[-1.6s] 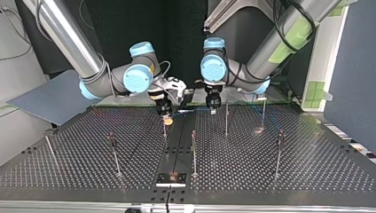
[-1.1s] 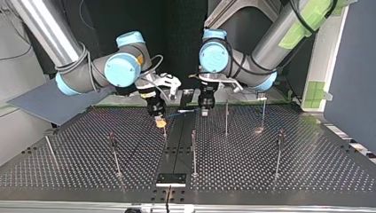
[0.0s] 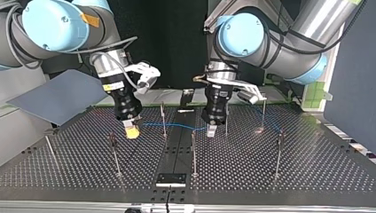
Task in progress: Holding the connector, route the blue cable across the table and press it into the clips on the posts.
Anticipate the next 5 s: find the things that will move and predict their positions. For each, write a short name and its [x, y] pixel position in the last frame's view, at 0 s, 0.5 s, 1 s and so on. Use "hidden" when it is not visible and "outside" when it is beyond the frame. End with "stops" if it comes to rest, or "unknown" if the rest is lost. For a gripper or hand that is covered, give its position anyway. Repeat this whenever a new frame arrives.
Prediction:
blue cable: [230, 115] [231, 116] [233, 117] [231, 118] [228, 120] [226, 122] [226, 122] [225, 121] [224, 118] stops
small cable connector: [135, 126] [141, 125] [146, 125] [142, 131] [138, 137] [134, 143] stops
robot's left gripper: [208, 134] [211, 134] [211, 139] [212, 146] [213, 157] [215, 156] [216, 153] [216, 140] [201, 128] [187, 119] [173, 125]
robot's right gripper: [137, 128] [145, 126] [148, 126] [145, 129] [142, 137] [136, 144] stops

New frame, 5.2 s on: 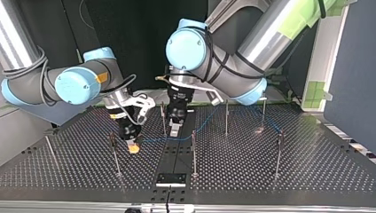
blue cable: [222, 117] [222, 117] [222, 117] [222, 118] [221, 117] [220, 117] [220, 116] [219, 114] [217, 112] [215, 111] [213, 111]
small cable connector: [136, 143] [136, 143] [136, 143] [136, 143] [138, 140] [141, 134] [145, 121] [146, 110] [146, 102] [144, 97] [140, 98]
robot's left gripper: [171, 129] [169, 138] [169, 151] [172, 148] [174, 143] [177, 129] [181, 120] [183, 108] [183, 98] [178, 94] [172, 98]
robot's right gripper: [138, 144] [138, 143] [139, 143] [138, 143] [139, 143] [143, 134] [146, 120] [147, 110] [148, 102] [145, 94] [140, 99]

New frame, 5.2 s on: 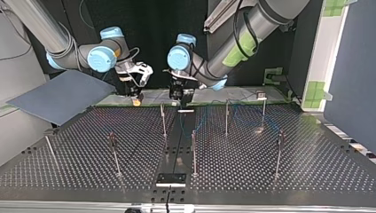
blue cable: [213, 112] [213, 113] [213, 114] [212, 115] [212, 116] [210, 117] [208, 117] [207, 116] stops
small cable connector: [138, 99] [136, 103] [135, 107] [134, 113] [134, 118] [131, 120] [128, 119] [127, 116] [123, 112] [118, 110] [117, 111]
robot's left gripper: [173, 104] [176, 108] [179, 118] [181, 127] [184, 127] [178, 117] [168, 105] [166, 91] [156, 91] [146, 95] [141, 98]
robot's right gripper: [139, 99] [141, 102] [136, 108] [137, 113] [136, 120] [133, 121] [130, 120] [130, 116] [124, 110] [119, 111] [119, 111]

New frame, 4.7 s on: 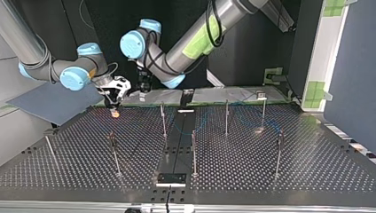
blue cable: [204, 116] [204, 116] [204, 116] [204, 116] [204, 116] [204, 115] [202, 116] [201, 116] [200, 116] [198, 118] [197, 119]
small cable connector: [117, 111] [117, 111] [117, 111] [117, 111] [117, 111] [116, 112] [109, 116] [106, 119] [101, 123] [93, 126] [88, 128]
robot's left gripper: [142, 96] [143, 101] [140, 107] [151, 116] [142, 113] [148, 113] [148, 109] [139, 111] [136, 111] [130, 114] [124, 119]
robot's right gripper: [119, 111] [119, 111] [119, 111] [119, 111] [119, 111] [119, 111] [110, 119] [110, 119] [102, 126] [97, 128] [89, 132]

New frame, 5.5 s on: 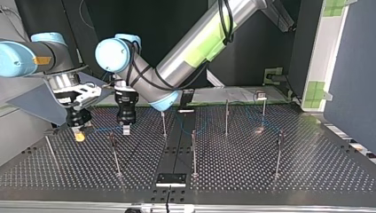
small cable connector: [83, 131] [82, 133] [79, 136] [77, 138] [77, 139] [79, 139] [80, 139] [81, 139] [83, 138] [85, 138] [88, 137]
robot's left gripper: [124, 132] [131, 147] [128, 152] [127, 150] [131, 138] [128, 129] [124, 124] [133, 128] [137, 129] [145, 124] [156, 114]
robot's right gripper: [87, 134] [85, 136] [82, 138] [80, 142] [81, 142] [82, 142] [84, 141] [85, 141] [86, 141] [89, 141] [92, 140]

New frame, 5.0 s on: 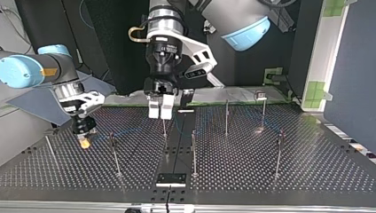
robot's left gripper: [156, 114] [164, 100] [172, 88] [179, 78] [189, 65] [198, 54] [205, 45] stops

